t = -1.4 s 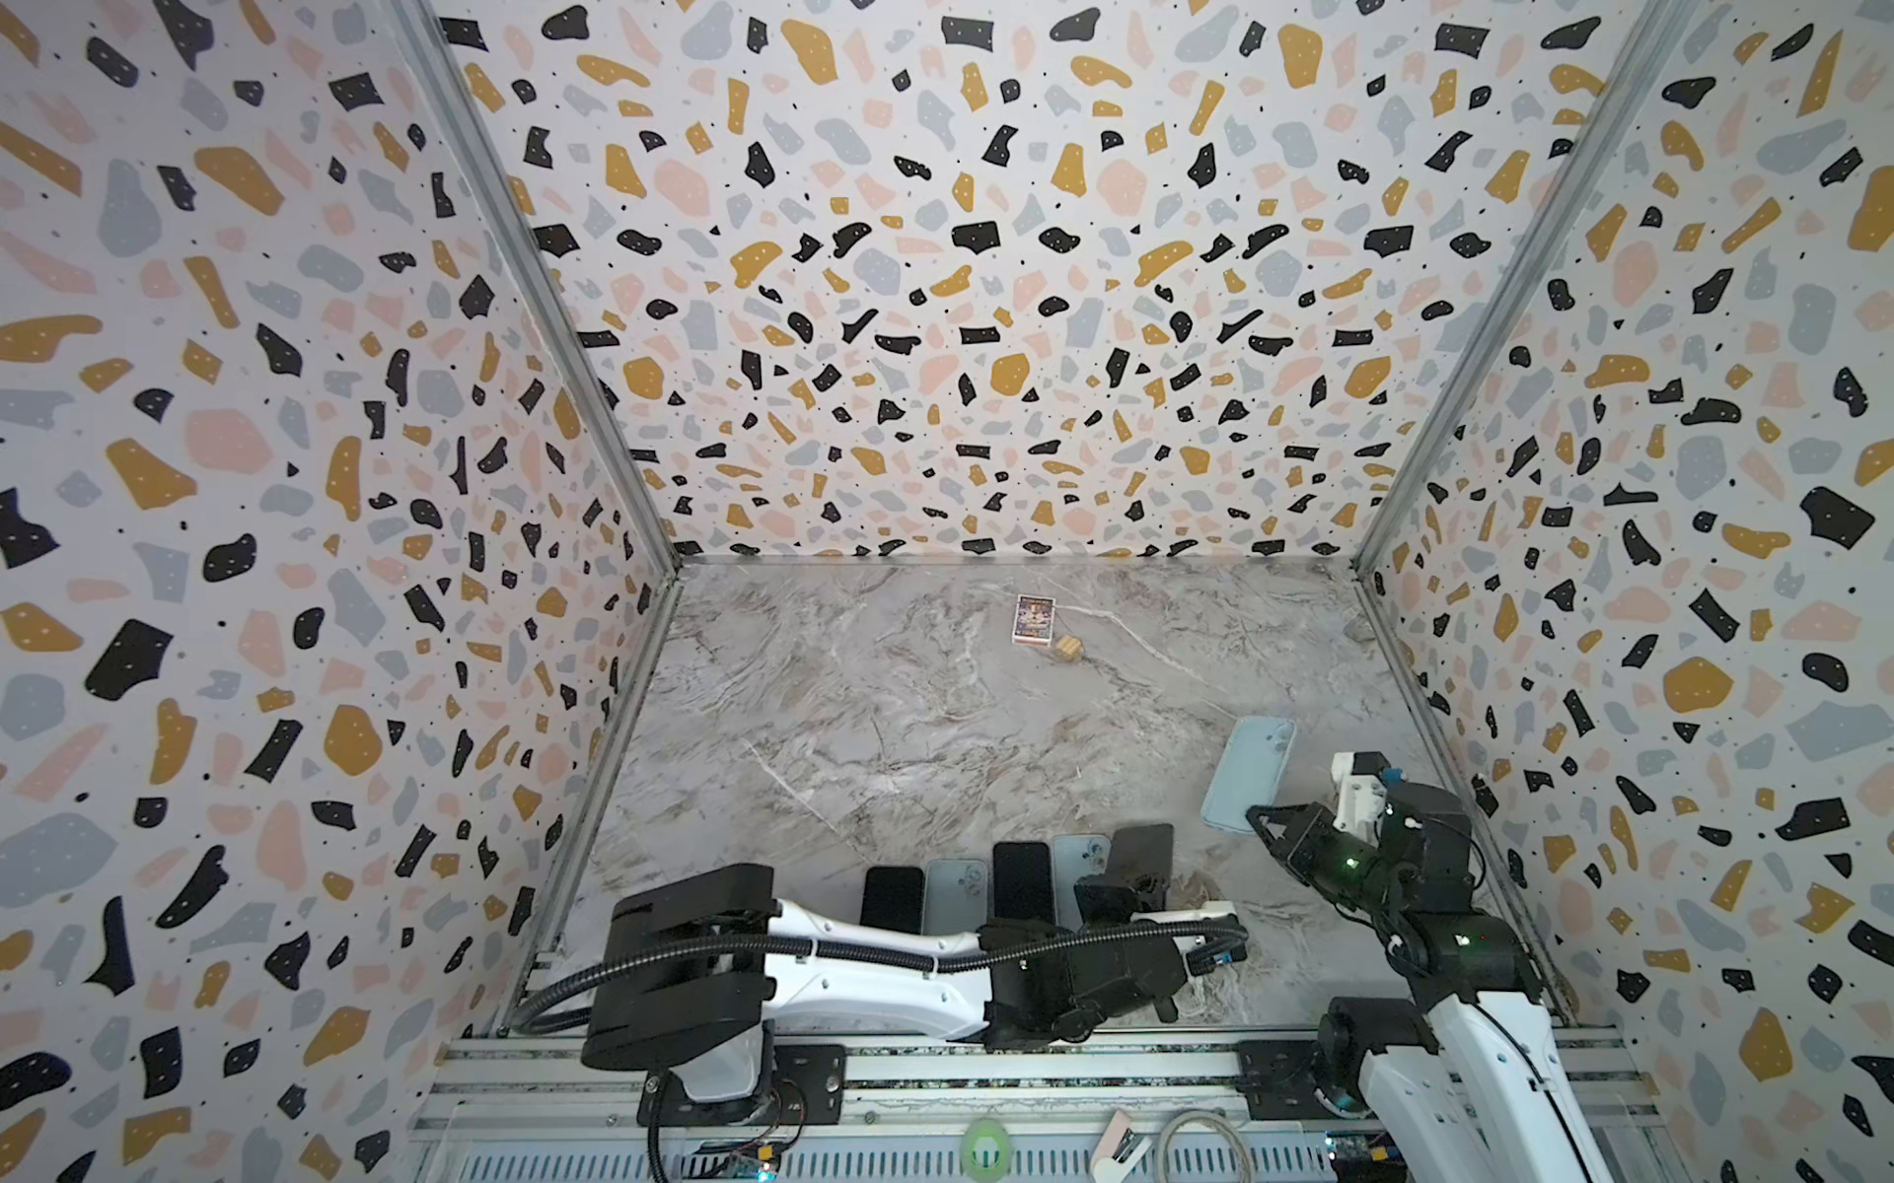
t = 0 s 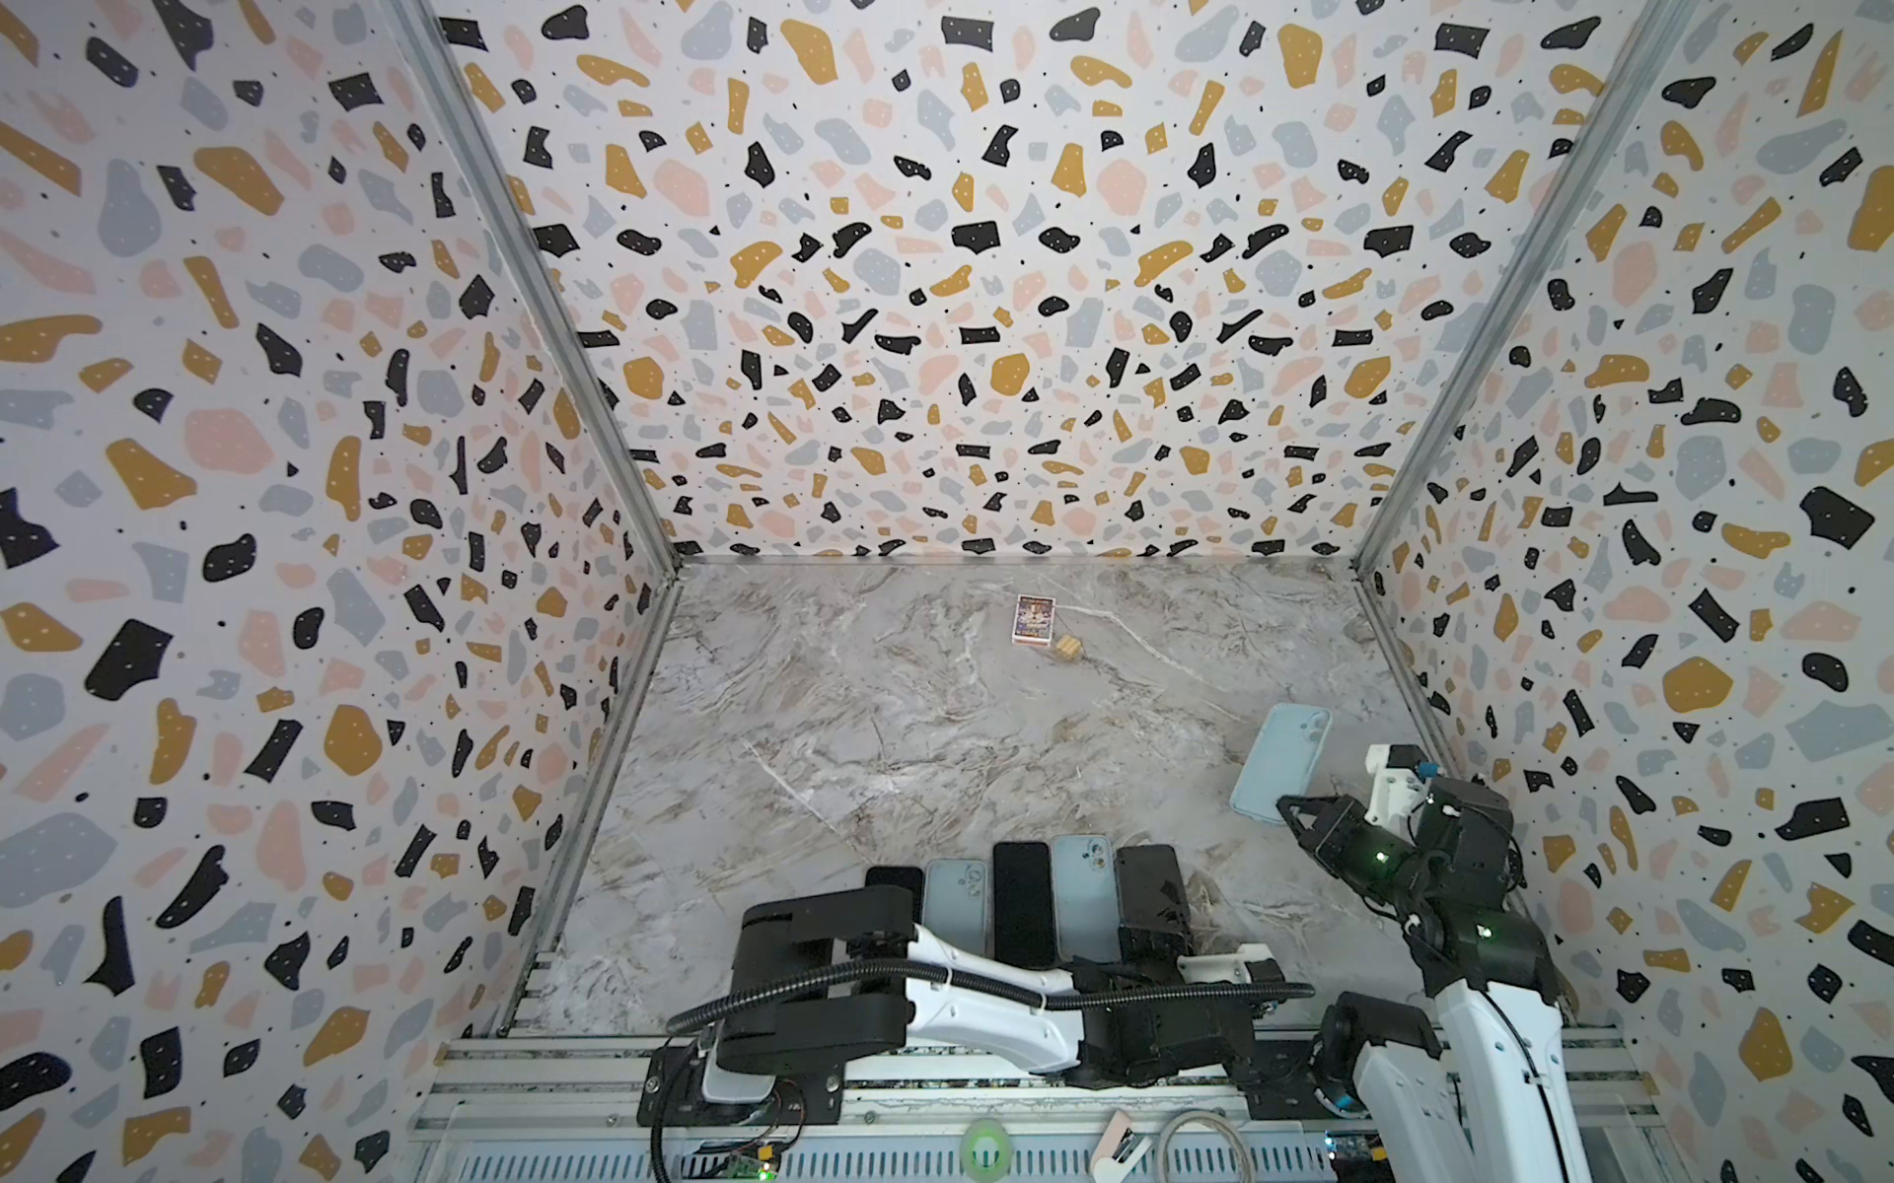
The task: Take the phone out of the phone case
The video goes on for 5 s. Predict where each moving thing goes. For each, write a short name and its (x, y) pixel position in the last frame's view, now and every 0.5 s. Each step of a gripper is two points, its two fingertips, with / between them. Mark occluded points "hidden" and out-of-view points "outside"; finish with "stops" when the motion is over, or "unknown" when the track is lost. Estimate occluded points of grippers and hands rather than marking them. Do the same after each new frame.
light blue phone case: (1278, 760) (1281, 755) (1281, 758) (1281, 770) (1260, 813) (1220, 863) (1230, 869) (1231, 881) stops
robot's left gripper: (1179, 911)/(1180, 919) (1179, 920)/(1180, 931) (1177, 927)/(1179, 954) (1168, 907)/(1181, 961) (1035, 790)/(1116, 852) (987, 763)/(1076, 812) (984, 764)/(1073, 812) (987, 767)/(1076, 814) (963, 779)/(1052, 820) (901, 783)/(991, 812) (896, 786)/(986, 815)
robot's right gripper: (1279, 803)/(1284, 808) (1282, 799)/(1287, 803) (1282, 799)/(1286, 803) (1284, 811)/(1289, 815) (1269, 851)/(1274, 855) (1233, 910)/(1239, 913) (1232, 906)/(1250, 916) (1237, 886)/(1278, 911) (1219, 857)/(1242, 868) (1220, 852)/(1230, 855) (1201, 844)/(1210, 846)

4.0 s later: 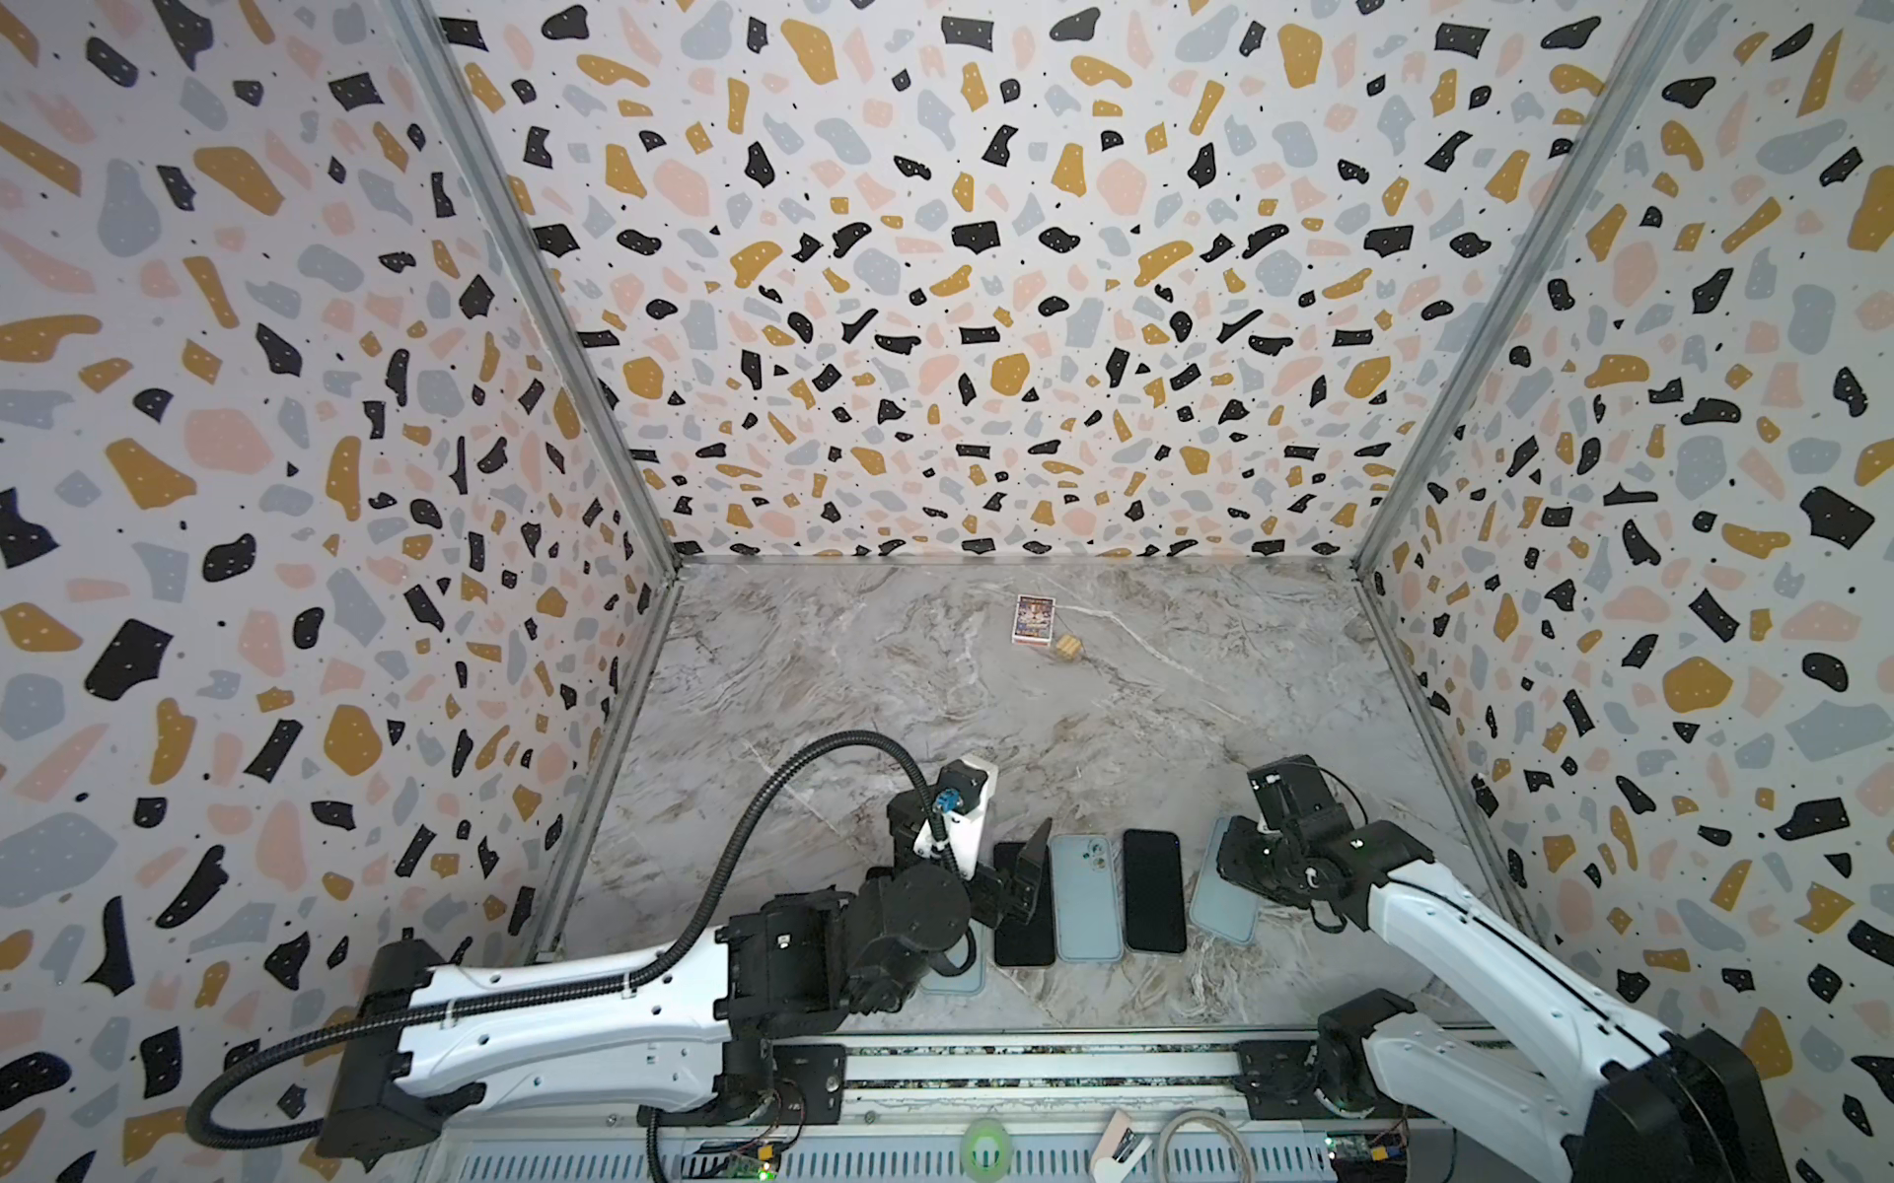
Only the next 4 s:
robot's left gripper: (957, 781)/(1046, 820) (900, 784)/(990, 813) (896, 786)/(986, 815) (898, 787)/(989, 817) (877, 787)/(968, 809) (772, 727)/(860, 707) (681, 785)/(765, 753) (723, 763)/(804, 751) (722, 744)/(801, 731)
robot's right gripper: (1220, 858)/(1240, 867) (1219, 851)/(1229, 855) (1200, 845)/(1209, 847) (1175, 856)/(1183, 856) (1173, 847)/(1198, 848) (1185, 731)/(1261, 736) (1250, 730)/(1329, 741) (1237, 747)/(1317, 746) (1257, 721)/(1333, 728)

